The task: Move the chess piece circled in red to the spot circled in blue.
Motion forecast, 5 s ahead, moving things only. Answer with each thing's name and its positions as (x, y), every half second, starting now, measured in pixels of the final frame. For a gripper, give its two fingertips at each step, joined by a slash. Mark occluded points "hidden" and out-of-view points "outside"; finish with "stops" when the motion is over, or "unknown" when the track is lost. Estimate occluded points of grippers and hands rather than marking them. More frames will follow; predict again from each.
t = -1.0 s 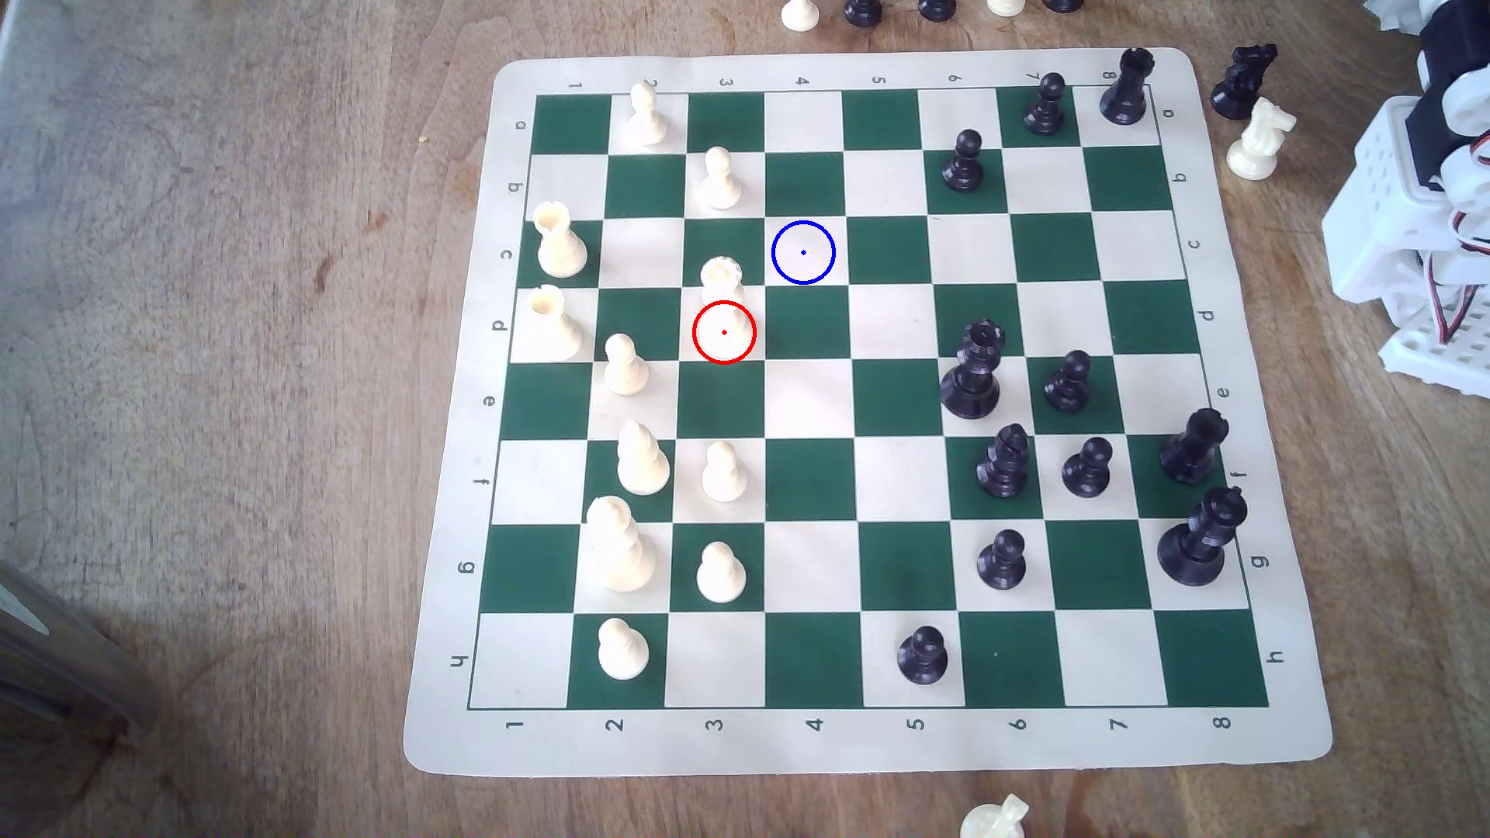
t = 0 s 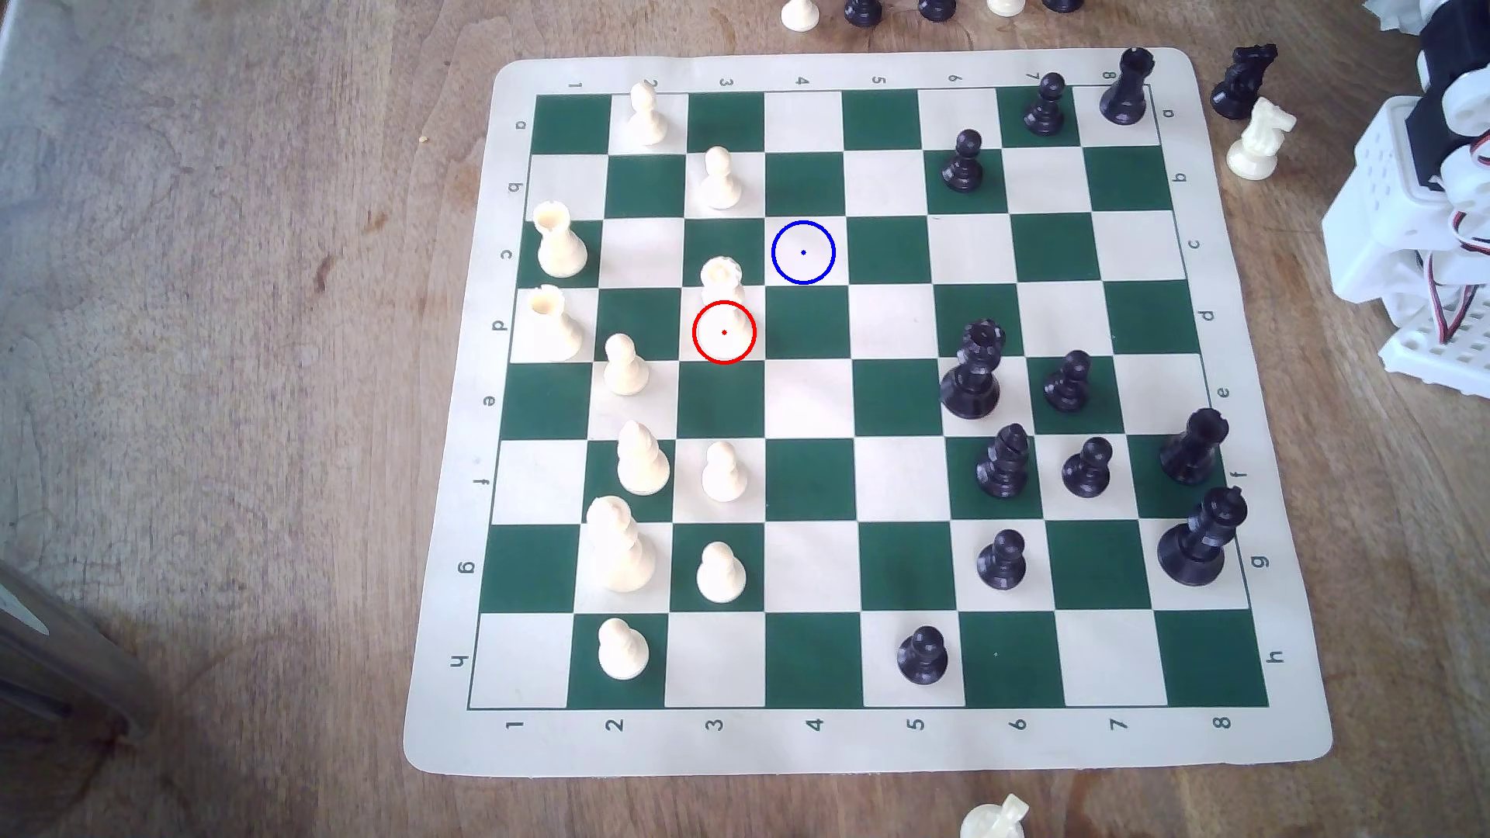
white chess queen: (724, 305) (724, 305) (724, 305) (724, 305) (724, 305) (724, 305) (724, 305) (724, 305) (729, 308) (737, 289) (760, 223)
white gripper with red fingertips: outside outside outside (937, 100)/(928, 76) (814, 221)/(811, 189) (731, 296)/(738, 249) (700, 286)/(711, 237) (705, 301)/(711, 252) (716, 305)/(718, 263) (726, 276)/(725, 247) (743, 210)/(743, 181)

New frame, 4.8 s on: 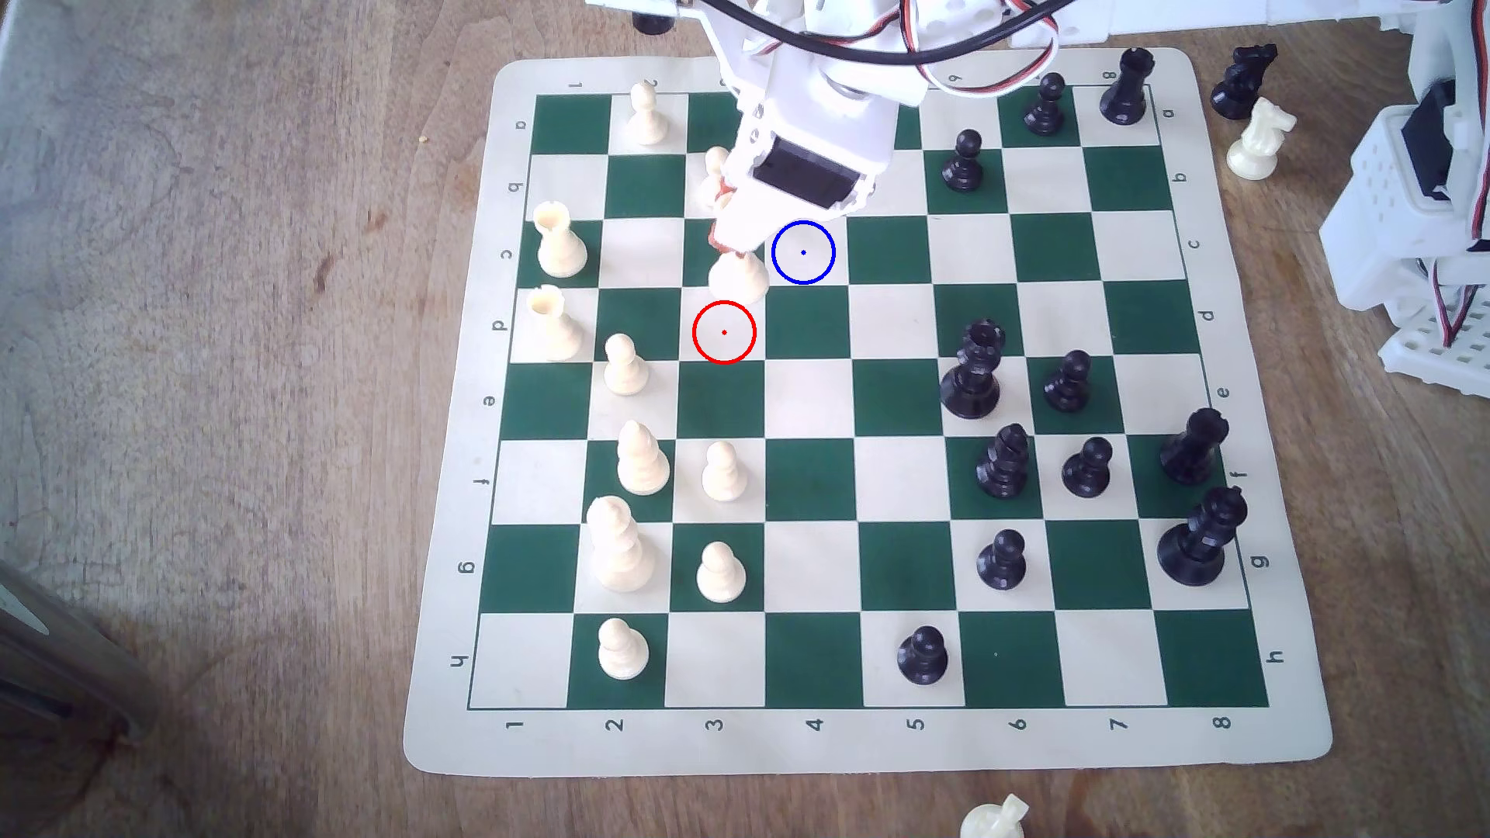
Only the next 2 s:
white chess queen: (738, 254) (794, 177) (798, 196) (802, 223) (803, 228)
white gripper with red fingertips: (722, 242)/(722, 212) (775, 163)/(775, 135) (777, 180)/(777, 152) (778, 210)/(779, 180) (789, 230)/(787, 190)

